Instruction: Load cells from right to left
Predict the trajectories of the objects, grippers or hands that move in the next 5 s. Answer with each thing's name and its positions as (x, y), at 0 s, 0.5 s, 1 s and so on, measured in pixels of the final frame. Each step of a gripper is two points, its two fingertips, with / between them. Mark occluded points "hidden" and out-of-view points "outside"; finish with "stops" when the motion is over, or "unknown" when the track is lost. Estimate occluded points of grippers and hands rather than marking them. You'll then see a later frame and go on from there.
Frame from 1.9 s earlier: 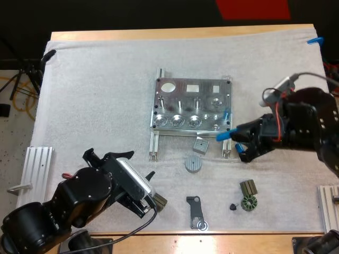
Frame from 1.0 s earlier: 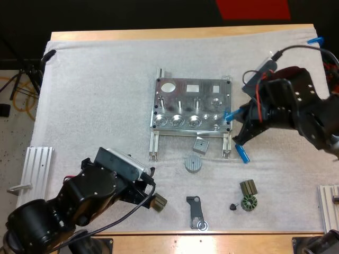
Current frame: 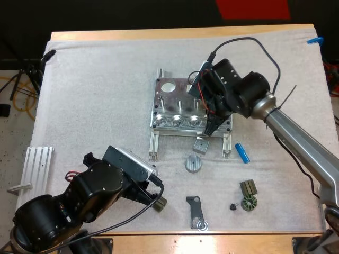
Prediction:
robot's right gripper: (212, 110)/(213, 102) (211, 110)/(213, 102) (215, 107)/(217, 99) (217, 111)/(220, 104) (218, 112)/(220, 105) (218, 114)/(222, 103) (216, 105)/(223, 91) (220, 101)/(226, 87) (219, 106)/(225, 92) (218, 108)/(224, 94) (225, 106)/(234, 92)

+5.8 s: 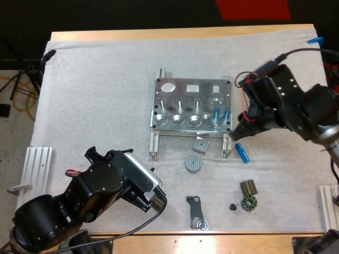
blue cylindrical battery cell: (242, 153) (242, 153) (242, 153) (242, 153) (242, 153) (242, 153) (242, 153) (242, 153) (242, 153) (239, 157) (231, 166)
robot's left gripper: (133, 153)/(155, 169) (137, 146)/(159, 163) (155, 143)/(174, 166) (192, 145)/(204, 170) (209, 142)/(216, 168) (213, 141)/(219, 166) (207, 147)/(214, 172) (201, 153)/(209, 177) (201, 153)/(209, 177) (201, 153)/(209, 177) (199, 150)/(207, 174)
robot's right gripper: (243, 121)/(255, 107) (262, 132)/(276, 118) (290, 156)/(306, 141) (301, 190)/(320, 174) (299, 191)/(322, 178) (268, 173)/(289, 161) (245, 162)/(260, 147) (242, 160)/(255, 146) (241, 160)/(254, 147) (245, 159)/(250, 154) (245, 161)/(249, 155)

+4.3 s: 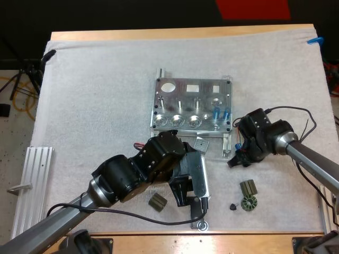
blue cylindrical battery cell: (242, 153) (234, 162) (227, 171) (219, 180) (219, 184) (219, 187) stops
robot's left gripper: (201, 153)/(209, 177) (200, 151)/(208, 175) (193, 150)/(202, 175) (169, 150)/(179, 173) (173, 146)/(182, 169) (175, 142)/(184, 165) (180, 142)/(187, 165) (193, 148)/(193, 171) (210, 156)/(206, 177) (226, 171)/(220, 191) (227, 174)/(222, 193)
robot's right gripper: (243, 161)/(252, 152) (246, 163)/(251, 158) (237, 173)/(239, 166) (224, 185)/(224, 178) (225, 189)/(225, 181) (224, 194)/(225, 175) (228, 194)/(235, 175) (244, 204)/(255, 186) (249, 206)/(261, 189) stops

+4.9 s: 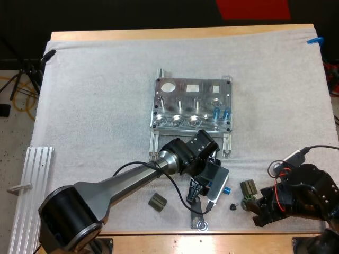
blue cylindrical battery cell: (219, 187) (219, 187) (219, 187) (218, 184) (220, 177) (220, 175) (220, 174) (219, 174) (219, 174) (219, 174) (224, 173)
robot's left gripper: (227, 173)/(222, 193) (226, 176)/(221, 195) (224, 183)/(222, 190) (221, 179)/(220, 186) (223, 169)/(222, 178) (221, 168)/(221, 177) (224, 169)/(224, 178) (224, 169)/(224, 179) (224, 169)/(224, 178) (225, 156)/(228, 181) (203, 158)/(210, 183)
robot's right gripper: (249, 206)/(261, 189) (249, 206)/(261, 189) (249, 206)/(261, 189) (247, 197)/(261, 183) (244, 188)/(260, 177) (231, 181)/(247, 172) (222, 176)/(237, 167) (224, 174)/(231, 170) (224, 174)/(231, 170) (223, 173)/(229, 168) (228, 173)/(233, 167)

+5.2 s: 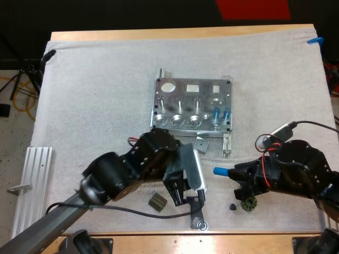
blue cylindrical battery cell: (226, 173) (231, 168) (231, 152) (225, 139) (222, 131) (218, 109) hidden hidden hidden hidden hidden
robot's left gripper: (193, 152)/(204, 176) (168, 159)/(185, 180) (138, 164)/(160, 177) (140, 158)/(164, 169) stops
robot's right gripper: (230, 172)/(235, 166) (237, 171)/(242, 164) (231, 150)/(234, 141) (224, 137)/(227, 128) (222, 131)/(224, 122) (219, 103)/(222, 95) (209, 101)/(211, 93) (209, 109)/(211, 101) (208, 110)/(209, 103) (206, 112)/(207, 105) (206, 112)/(207, 105)

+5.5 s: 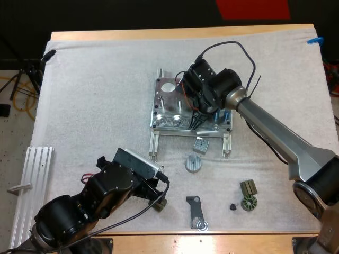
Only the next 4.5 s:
robot's right gripper: (202, 109)/(204, 102) (202, 109)/(204, 102) (199, 114)/(205, 99) (201, 103)/(208, 86) (207, 110)/(212, 93) (207, 103)/(213, 87) (212, 95)/(219, 79) (211, 99)/(218, 83) (210, 105)/(217, 89) (206, 110)/(213, 94)

